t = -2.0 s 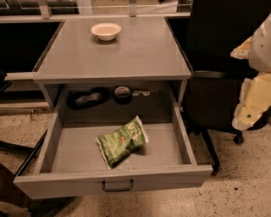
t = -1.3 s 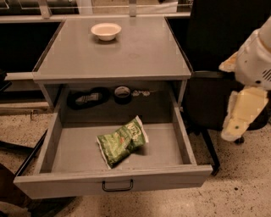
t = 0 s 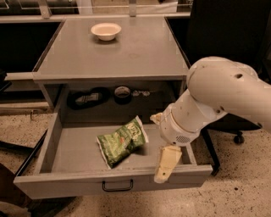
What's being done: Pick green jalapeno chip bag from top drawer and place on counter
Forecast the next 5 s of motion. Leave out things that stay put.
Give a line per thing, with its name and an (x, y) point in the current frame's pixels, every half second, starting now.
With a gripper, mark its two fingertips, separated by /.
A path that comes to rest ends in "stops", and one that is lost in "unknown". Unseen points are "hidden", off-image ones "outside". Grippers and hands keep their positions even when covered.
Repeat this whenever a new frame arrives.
green jalapeno chip bag: (123, 142) (123, 142) (123, 142) (123, 142) (123, 142) (122, 142) (122, 142) (131, 143) (134, 144) stops
robot gripper: (159, 180)/(151, 118) (147, 167)/(139, 110) (132, 159)/(124, 107) (114, 154)/(107, 107) (106, 151)/(100, 107) (107, 152)/(103, 109) (108, 151)/(104, 110) (127, 151)/(124, 109) (143, 147)/(139, 105) (140, 148)/(137, 107) (133, 153)/(132, 111)

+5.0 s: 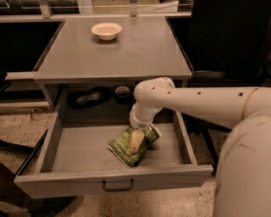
green jalapeno chip bag: (134, 144) (135, 143) (135, 142) (135, 140) (136, 138) (136, 110) (127, 66) (124, 66) (118, 60) (106, 55) (106, 56)
grey drawer with black handle: (116, 142) (117, 141) (117, 139) (117, 136) stops
robot gripper: (133, 153)/(132, 111) (134, 150)/(134, 117) (133, 147)/(134, 124) (133, 143)/(135, 130) (133, 142)/(135, 132) (131, 113)/(133, 107) (121, 71)/(122, 65) (118, 70)/(120, 64) (113, 64)/(114, 59) (104, 58)/(105, 53) (103, 58)/(105, 53)

